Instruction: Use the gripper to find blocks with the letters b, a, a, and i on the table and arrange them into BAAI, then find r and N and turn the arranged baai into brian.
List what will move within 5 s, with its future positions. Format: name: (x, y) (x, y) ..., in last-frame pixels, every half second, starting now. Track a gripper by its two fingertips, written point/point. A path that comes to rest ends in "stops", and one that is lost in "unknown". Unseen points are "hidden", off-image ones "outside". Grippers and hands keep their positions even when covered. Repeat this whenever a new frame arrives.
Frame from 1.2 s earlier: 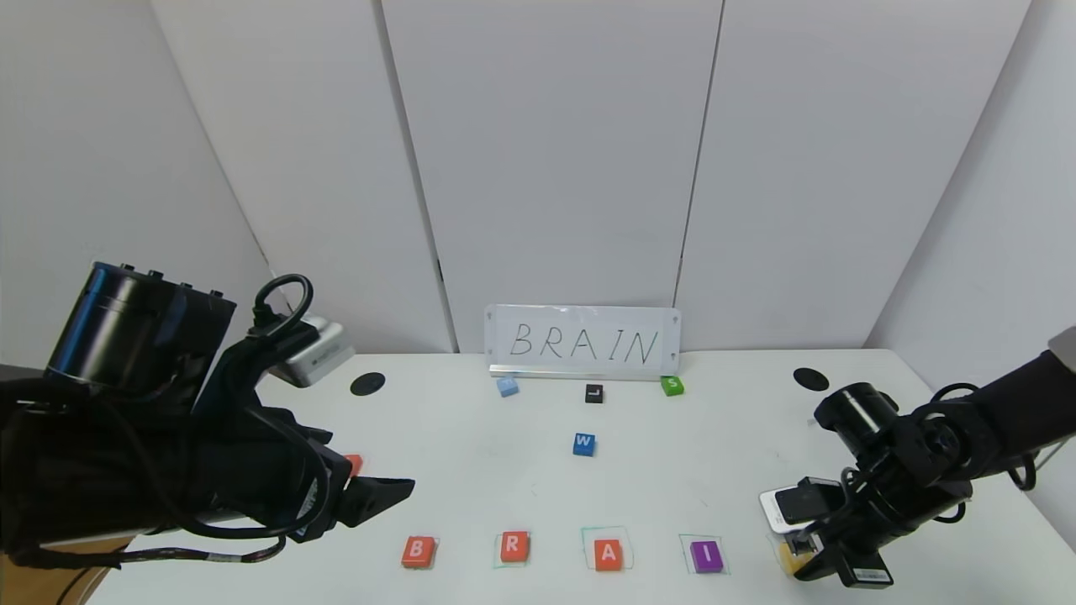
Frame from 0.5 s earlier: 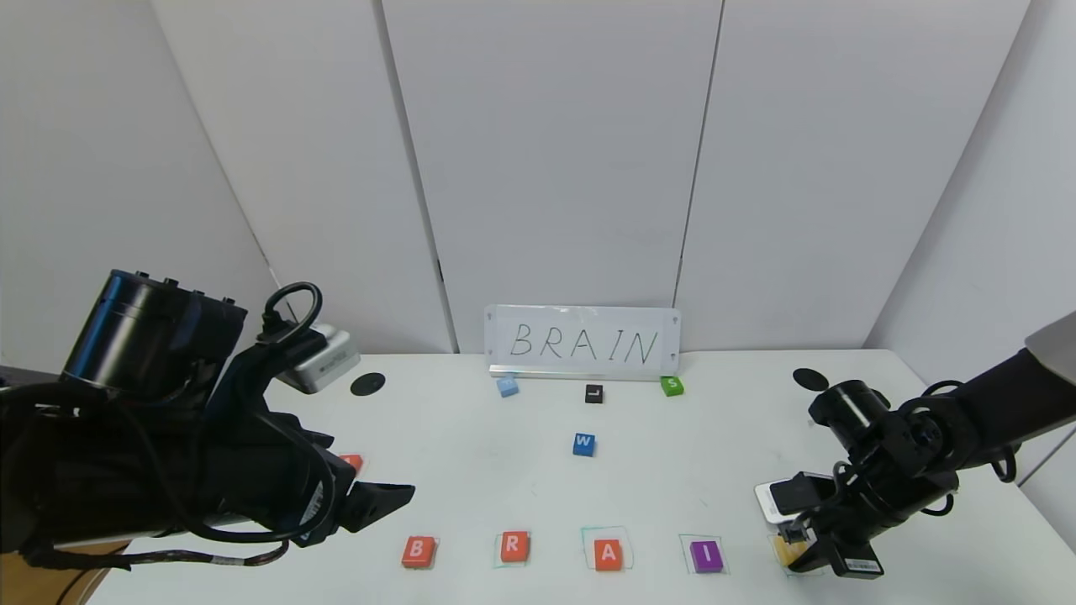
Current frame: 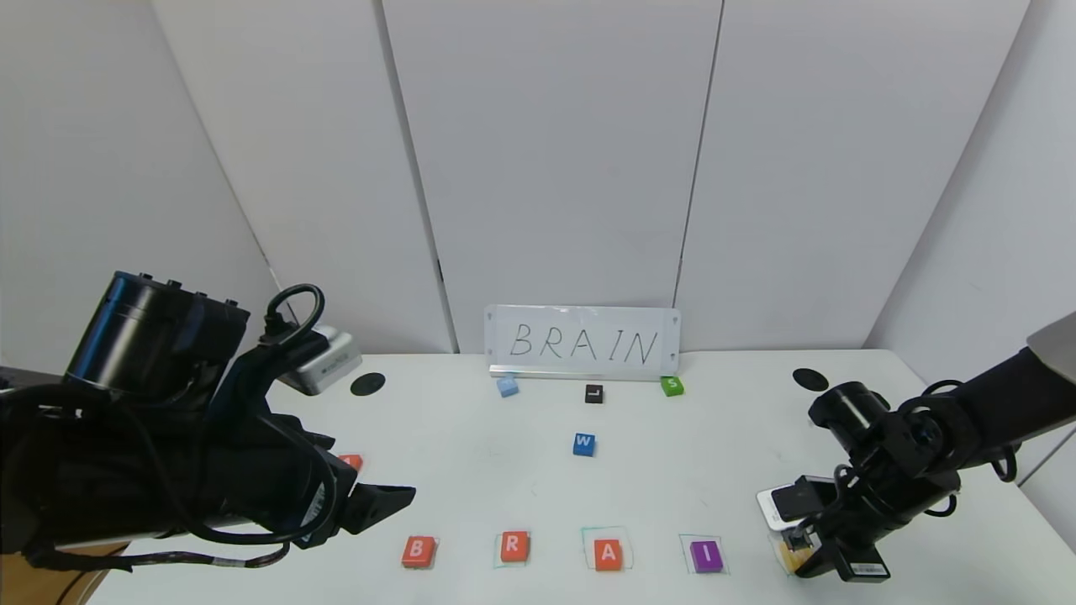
robot's left gripper: (327, 451)/(407, 496) (328, 452)/(408, 499) (329, 453)/(408, 501) (329, 453)/(408, 502) (328, 453)/(408, 501) (290, 450)/(377, 489) (189, 416)/(296, 440) outside/(56, 481) outside stops
robot's right gripper: (809, 581)/(798, 555) (811, 585)/(793, 544) (821, 600)/(790, 530) (821, 595)/(794, 512) (788, 567)/(806, 503) (825, 485)/(893, 452) (974, 409)/outside outside outside stops

